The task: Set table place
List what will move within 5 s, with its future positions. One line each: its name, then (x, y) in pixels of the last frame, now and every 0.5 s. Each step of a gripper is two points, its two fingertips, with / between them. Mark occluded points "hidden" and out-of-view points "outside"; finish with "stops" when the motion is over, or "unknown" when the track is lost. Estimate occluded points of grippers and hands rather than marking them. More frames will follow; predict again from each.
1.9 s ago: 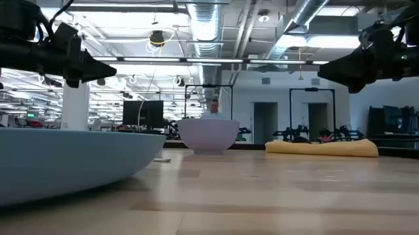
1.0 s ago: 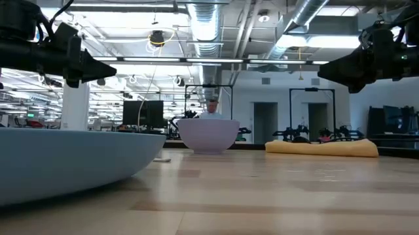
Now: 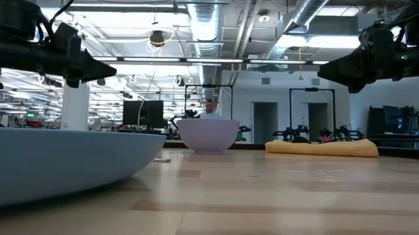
robot's left gripper: (115, 74)/(116, 72) (115, 74)/(116, 72) (115, 74)/(116, 72) (115, 74)/(116, 72) (115, 73)/(116, 71) (117, 66)/(117, 64) (110, 27)/(101, 17) (118, 52)/(108, 39) (100, 97)/(92, 80) (89, 139)/(79, 132) (76, 154)/(67, 149)

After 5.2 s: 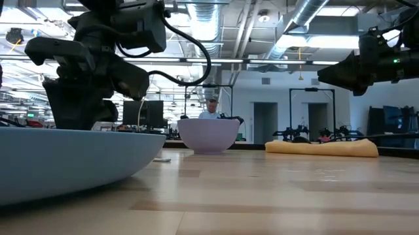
blue-grey plate: (58, 164) (67, 164) (136, 103) (196, 72) (223, 166) stops
robot's left gripper: (73, 153)/(68, 149) (72, 150)/(72, 150) (119, 119)/(119, 119) (181, 120)/(181, 120) (195, 140)/(195, 140) (195, 145)/(195, 145) (194, 145)/(195, 144) (181, 113)/(183, 110) (200, 115)/(198, 115) (200, 126)/(199, 126) (202, 128)/(201, 129)

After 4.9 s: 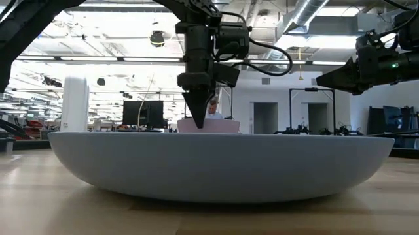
lilac bowl: (208, 135) (202, 131) (196, 112) (204, 90) (209, 102) (204, 112) (207, 116) (210, 118) stops
robot's left gripper: (201, 128)/(200, 129) (201, 128)/(201, 128) (191, 104)/(191, 104) (199, 74)/(199, 74) (209, 68)/(209, 68) (200, 80)/(200, 80) (198, 81)/(198, 76) (204, 82)/(204, 74) (216, 20)/outside outside outside
robot's right gripper: (317, 80)/(318, 83) (317, 80)/(318, 83) (317, 80)/(318, 83) (317, 80)/(318, 83) (317, 81)/(318, 84) (316, 90)/(317, 93) (316, 103)/(317, 106) (316, 103)/(317, 106) (315, 100)/(316, 103) (314, 94)/(315, 98) (314, 93)/(315, 97)

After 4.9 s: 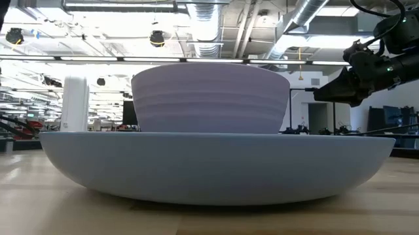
robot's left gripper: outside (202, 0)/outside (163, 44)/(159, 38) (134, 95)/(130, 92) (113, 123)/(106, 122) (112, 146)/(103, 146) (112, 161)/(104, 162) (118, 152)/(118, 152) (154, 115)/(154, 115) (205, 100)/(205, 100) (219, 96)/(219, 96)
robot's right gripper: (314, 93)/(315, 97) (316, 97)/(316, 100) (317, 101)/(318, 104) (317, 101)/(318, 105) (317, 102)/(319, 106) (317, 103)/(320, 106) (317, 103)/(321, 107) (317, 103)/(321, 107) (317, 103)/(321, 107) (312, 87)/(315, 95) (313, 71)/(312, 86)

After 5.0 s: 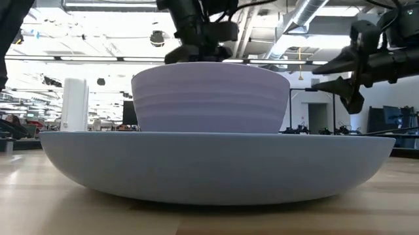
robot's left gripper: (219, 96)/(219, 96) (220, 93)/(220, 93) (219, 94)/(219, 94) (217, 95)/(217, 95) (216, 94)/(216, 94) (219, 85)/(219, 85) (217, 86)/(217, 86) (216, 86)/(216, 86) (216, 86)/(215, 86) (198, 81)/(197, 82) (197, 67)/(198, 66)
robot's right gripper: (313, 71)/(312, 86) (304, 57)/(299, 68) (266, 59)/(265, 64) (237, 78)/(237, 77) (234, 83)/(235, 80) (235, 85)/(236, 83) (235, 85)/(236, 84) (235, 84)/(236, 83) (235, 84)/(236, 84) (240, 91)/(240, 91) (278, 82)/(278, 82)

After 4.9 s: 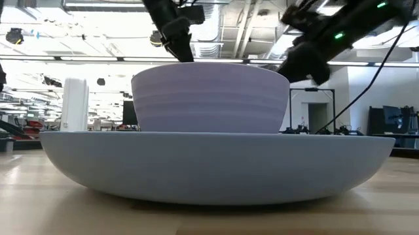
silver fork: hidden hidden (357, 125) (355, 133) (373, 141) (401, 147) (414, 157) (415, 155) (414, 156) (412, 162) (409, 168)
robot's left gripper: (195, 70)/(195, 69) (193, 79)/(194, 77) (195, 80)/(197, 78) (193, 78)/(194, 75) (188, 79)/(190, 75) (187, 76)/(188, 71) (185, 76)/(186, 71) (184, 77)/(185, 71) (185, 77)/(185, 71) (184, 77)/(184, 72) (182, 80)/(182, 75)
robot's right gripper: (268, 85)/(268, 85) (319, 71)/(318, 70) (363, 87)/(362, 86) (372, 109)/(371, 106) outside/(408, 120) outside outside outside outside outside outside

